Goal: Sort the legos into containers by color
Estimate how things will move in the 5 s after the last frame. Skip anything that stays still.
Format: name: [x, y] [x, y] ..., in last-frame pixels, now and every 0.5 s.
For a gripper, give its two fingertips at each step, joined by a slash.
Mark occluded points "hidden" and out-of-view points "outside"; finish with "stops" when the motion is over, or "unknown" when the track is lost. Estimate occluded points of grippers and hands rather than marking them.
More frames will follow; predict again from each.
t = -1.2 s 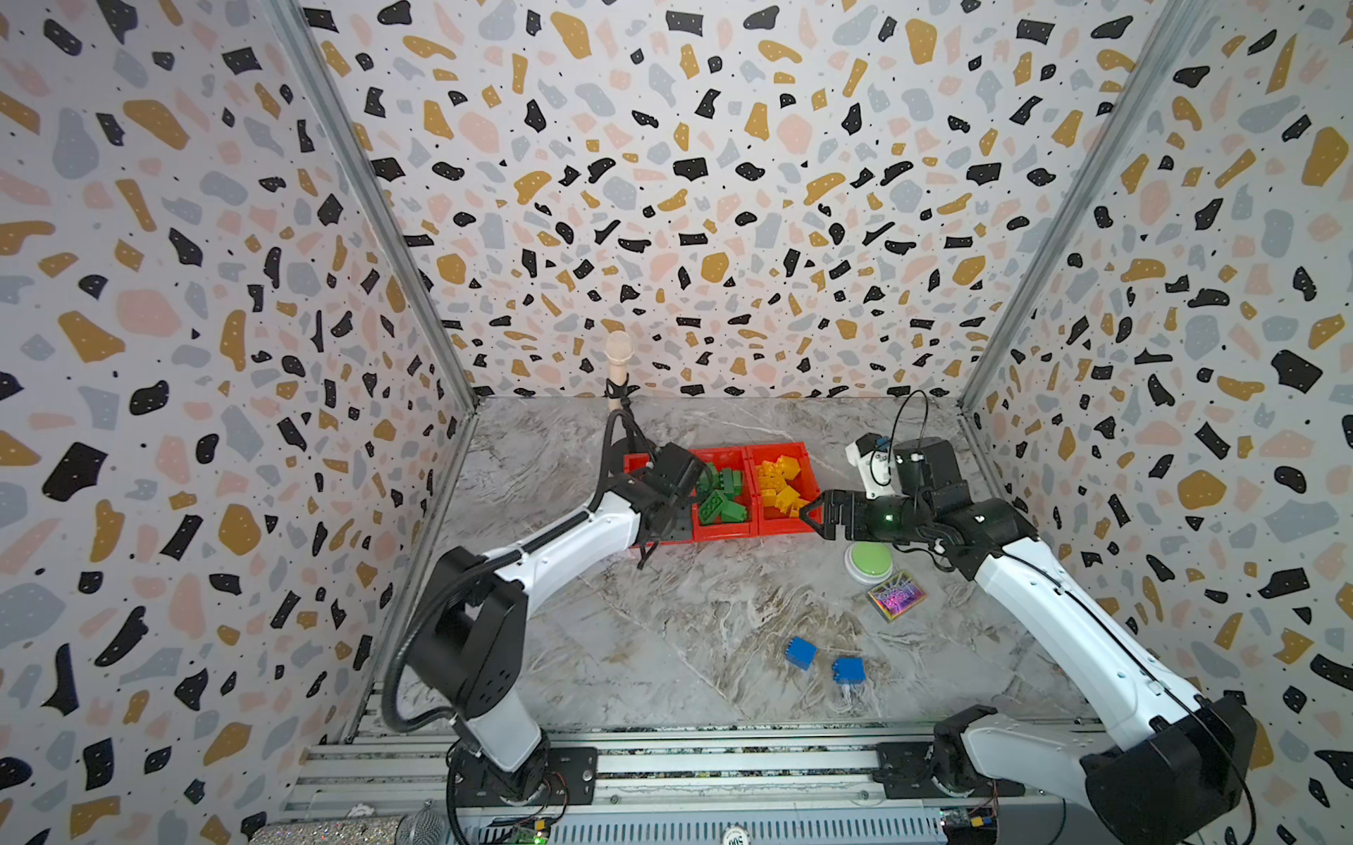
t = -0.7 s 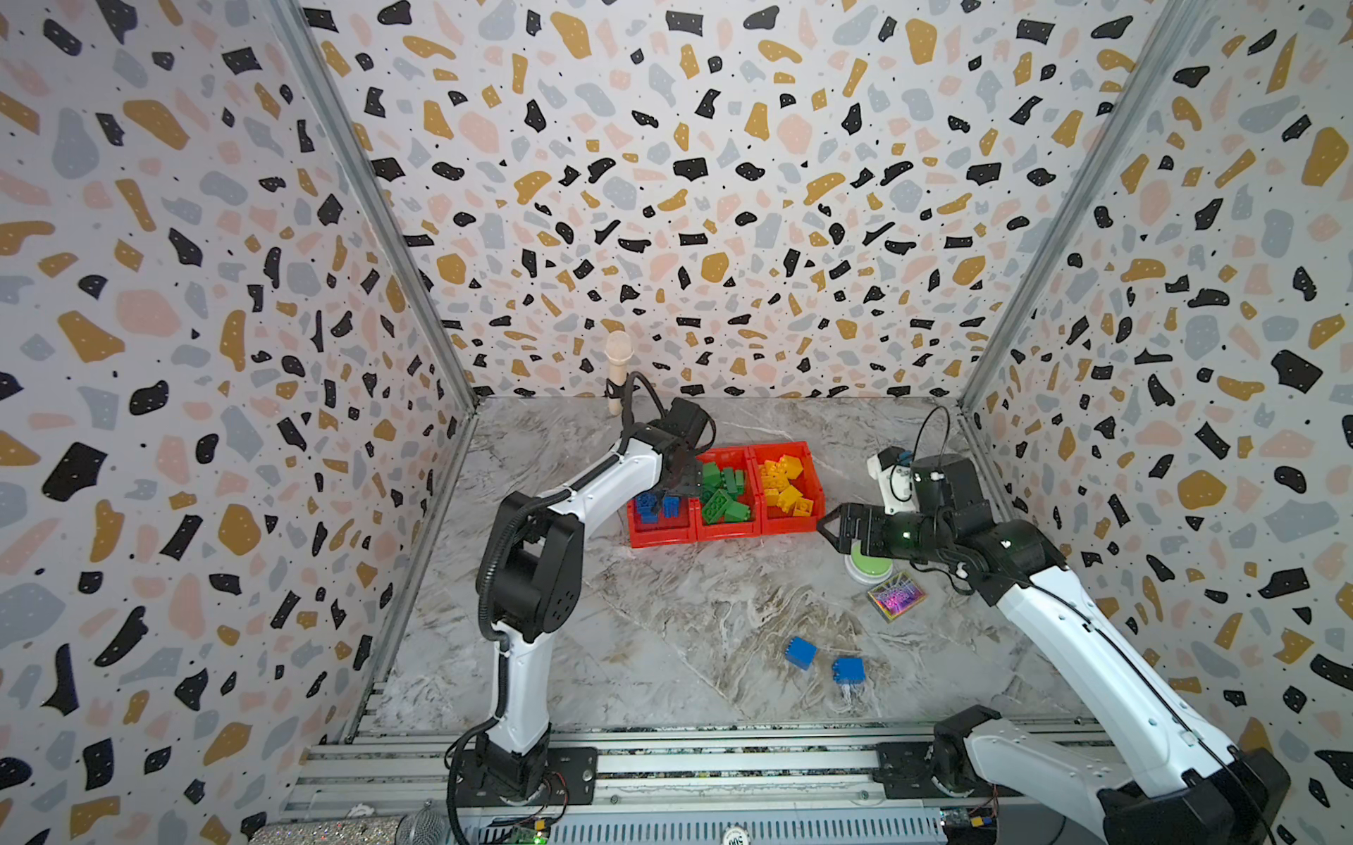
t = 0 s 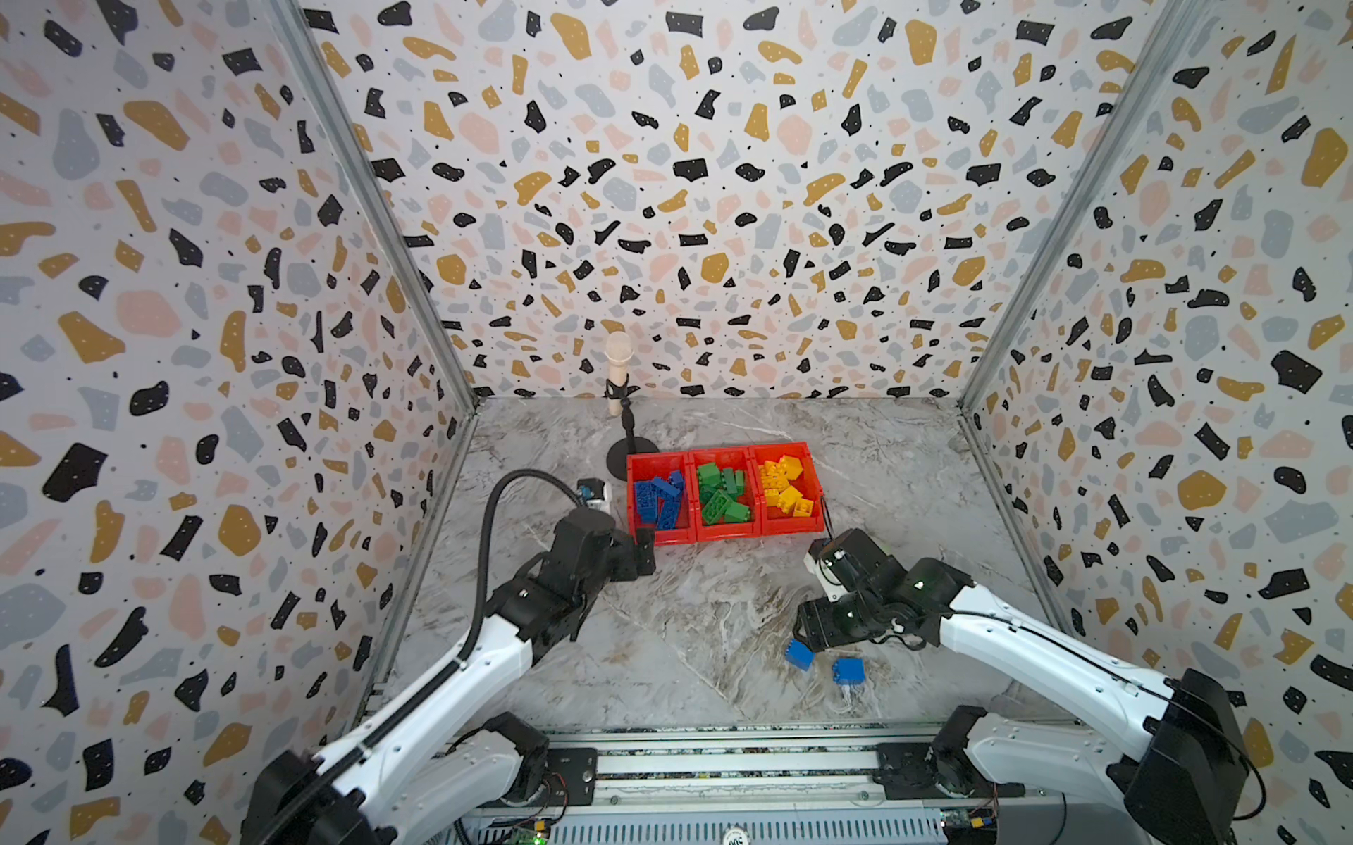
blue lego brick: [799, 653] [799, 653] hidden hidden hidden [662, 511] stops
robot's left gripper: [598, 537]/[652, 534] [597, 574]/[645, 568] [626, 600]/[672, 600] [625, 585]/[675, 585] [605, 572]/[658, 571] [614, 562]/[669, 569] [719, 551]/[766, 583] [739, 571]/[782, 612] [721, 578]/[767, 616] [690, 585]/[739, 616] [582, 567]/[642, 563]
robot's right gripper: [794, 631]/[829, 624] [788, 647]/[815, 639] [786, 662]/[805, 655] [735, 589]/[750, 584] [664, 480]/[677, 477] [672, 490]/[706, 484] [803, 607]/[842, 613] [819, 657]/[857, 667] [825, 659]/[860, 667] [804, 624]/[826, 628] [684, 499]/[702, 499]

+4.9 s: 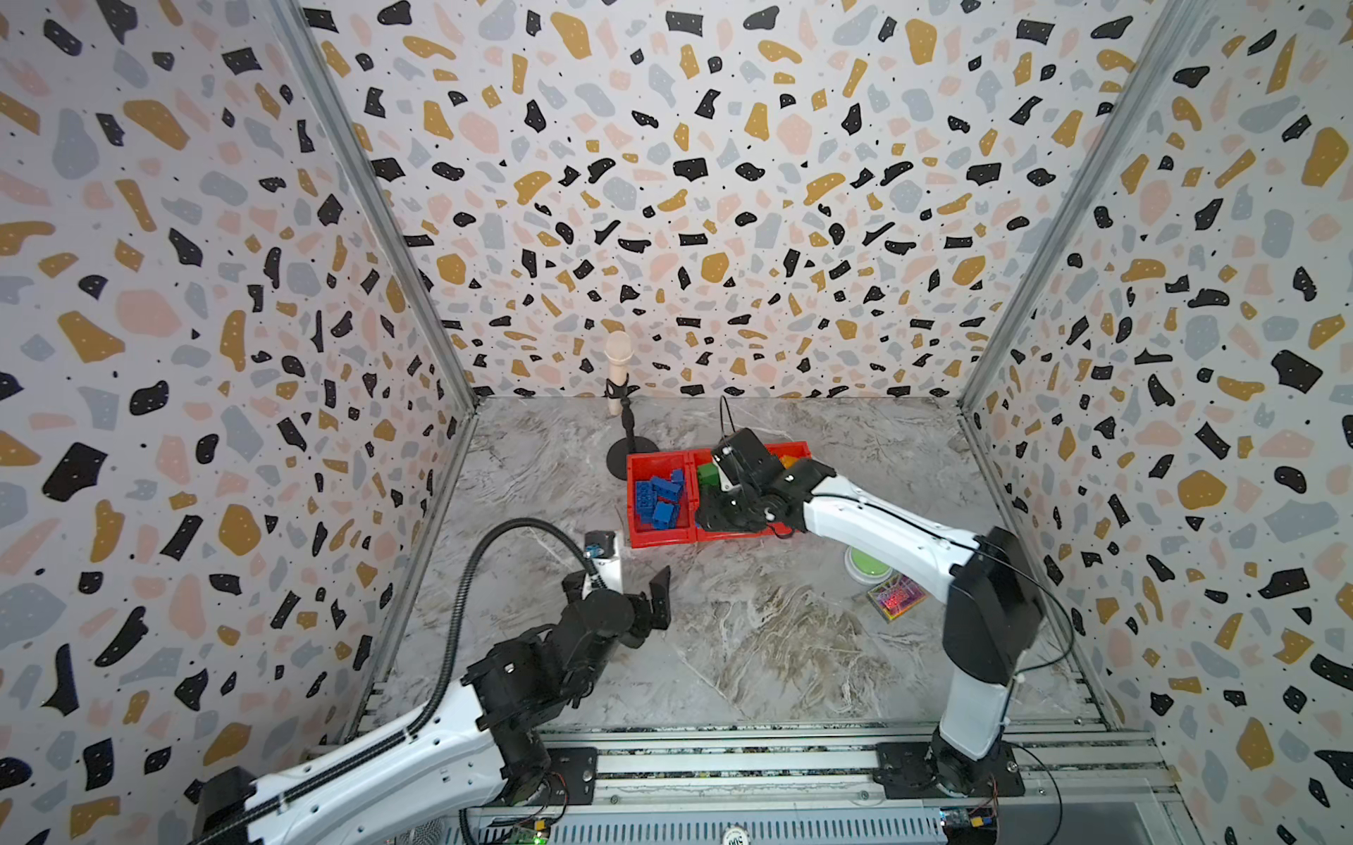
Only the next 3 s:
robot's left gripper: [606, 566]/[666, 569] [528, 581]/[587, 559] [494, 575]/[560, 547] [486, 548]/[547, 526] [489, 551]/[546, 532] [496, 542]/[553, 526] [496, 540]/[553, 524]
robot's right gripper: [699, 512]/[718, 513] [648, 471]/[680, 470] [707, 485]/[749, 476] [842, 510]/[893, 499] [886, 523]/[937, 523] [874, 520]/[924, 515] [873, 516]/[924, 511]

